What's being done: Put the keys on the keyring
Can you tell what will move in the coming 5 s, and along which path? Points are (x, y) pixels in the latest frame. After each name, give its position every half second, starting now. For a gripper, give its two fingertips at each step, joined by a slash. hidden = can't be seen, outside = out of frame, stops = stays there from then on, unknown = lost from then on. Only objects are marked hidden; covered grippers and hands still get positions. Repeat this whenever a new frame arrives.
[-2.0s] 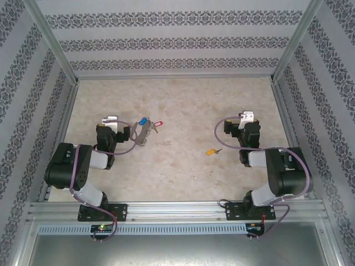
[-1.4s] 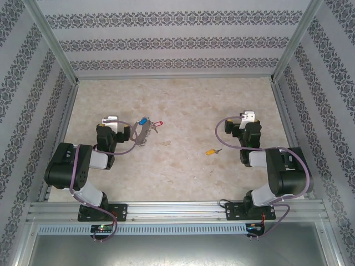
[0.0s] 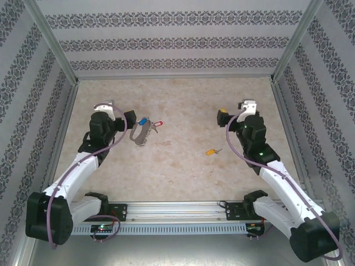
metal keyring plate with tagged keys: (144, 131) (144, 131) (144, 131) (156, 140) (167, 147) stops
robot's left gripper: (113, 114)/(132, 112) (133, 130)/(149, 125) (139, 135)/(155, 131) (155, 145)/(172, 144) (172, 154)/(188, 153) (162, 147)/(179, 147) (149, 140)/(166, 140) (143, 142)/(161, 142) (139, 141)/(156, 140) (136, 143)/(151, 141) (135, 147)/(150, 145)
robot's right gripper: (222, 110)/(244, 110) (195, 144)/(212, 139) (196, 142)/(213, 137) (201, 140)/(218, 136) (204, 145)/(220, 140) (195, 154)/(210, 149) (180, 151)/(194, 146) (174, 152)/(186, 147) (171, 151)/(181, 146) stops

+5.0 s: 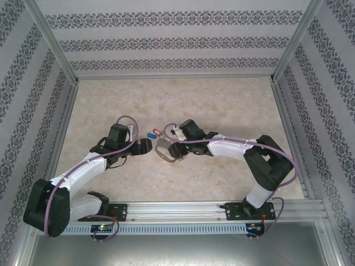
metal keyring plate with tagged keys: (167, 147) (167, 147) (167, 147) (167, 147) (167, 147) (167, 147) (171, 149) (174, 153) (173, 157) (172, 161) (172, 160)
robot's left gripper: (135, 146)/(150, 145) (136, 147)/(150, 145) (138, 147)/(151, 145) (138, 148)/(150, 146) (138, 148)/(150, 146) (138, 148)/(151, 146) (137, 147)/(150, 145) (139, 146)/(150, 144) (147, 144)/(154, 145) (159, 146)/(163, 151) (164, 148)/(167, 154)
robot's right gripper: (171, 151)/(179, 146) (176, 153)/(182, 149) (176, 162)/(182, 156) (179, 166)/(183, 159) (180, 165)/(182, 159) (182, 160)/(182, 159) (178, 158)/(178, 158) (174, 162)/(174, 162) (174, 153)/(174, 153) (172, 148)/(172, 147) (172, 148)/(173, 147)

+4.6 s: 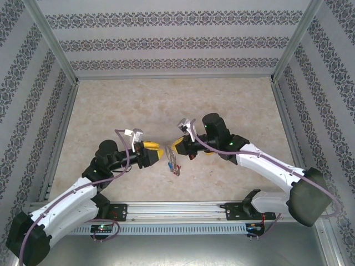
metal keyring plate with tagged keys: (172, 161) (172, 160) (171, 160) (171, 161) (171, 162) (172, 163) (173, 164) (175, 166) (173, 177) stops
robot's left gripper: (159, 146)/(163, 151) (164, 148)/(167, 154) (166, 147)/(168, 153) (167, 148)/(170, 156) (168, 148)/(172, 159) (171, 151)/(173, 157) (172, 156)/(172, 156) (175, 156)/(175, 156) (174, 169)/(174, 169) stops
robot's right gripper: (172, 147)/(172, 147) (172, 148)/(173, 147) (172, 149)/(172, 149) (172, 150)/(172, 149) (171, 151)/(172, 151) (171, 153)/(171, 152) (171, 153)/(171, 152) (177, 167)/(180, 159) (181, 174)/(182, 166) (175, 174)/(176, 169) (175, 174)/(176, 168)

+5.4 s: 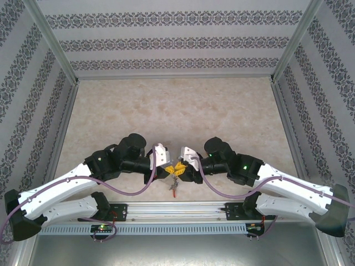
metal keyring plate with tagged keys: (172, 180) (168, 185) (167, 182) (167, 180) (167, 178) (164, 179) (164, 179) (164, 180) (164, 180) (164, 180) (177, 181)
robot's right gripper: (175, 174)/(175, 170) (175, 172)/(175, 172) (178, 171)/(178, 170) (177, 169)/(177, 169) (176, 167)/(176, 167) (177, 169)/(178, 161) (179, 172)/(181, 161) (180, 172)/(182, 164) (179, 172)/(179, 167) (178, 173)/(178, 172) (183, 168)/(183, 167)

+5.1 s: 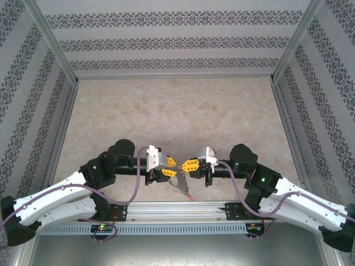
metal keyring plate with tagged keys: (180, 181) (177, 181) (176, 180) (174, 173) (170, 172) (171, 174) (172, 175) stops
robot's left gripper: (176, 166)/(177, 173) (178, 164)/(178, 169) (178, 168)/(178, 168) (175, 162)/(175, 162) (170, 161)/(170, 162) (171, 161)/(171, 161) (172, 162)/(172, 162) stops
robot's right gripper: (182, 168)/(182, 168) (181, 167)/(181, 167) (181, 167)/(181, 166) (191, 159)/(201, 145) (213, 152)/(226, 152) (212, 150)/(222, 149) (211, 151)/(217, 149) (213, 151)/(214, 151) (213, 151)/(216, 150) stops

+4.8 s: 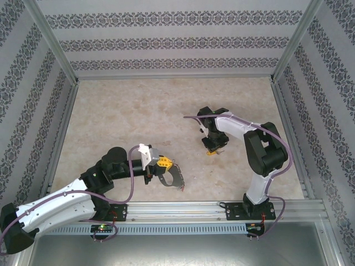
key with yellow tag: (214, 152) (214, 152) (208, 149) (203, 145) (187, 147) (179, 148) (183, 152) (184, 154) (184, 157) (184, 159) (184, 161)
robot's left gripper: (172, 163)/(172, 163) (171, 164)/(171, 164) (171, 164)/(171, 164) (171, 164)/(171, 164) (173, 164)/(173, 164) (173, 158)/(173, 158) (176, 157)/(176, 158) (178, 160)/(178, 160) (178, 162)/(178, 162) stops
robot's right gripper: (213, 151)/(217, 149) (214, 152)/(217, 150) (215, 152)/(216, 151) (213, 145)/(213, 145) (189, 141)/(189, 141) (179, 146)/(179, 146) (184, 149)/(184, 148) (183, 153)/(183, 153) (182, 157)/(182, 157) stops

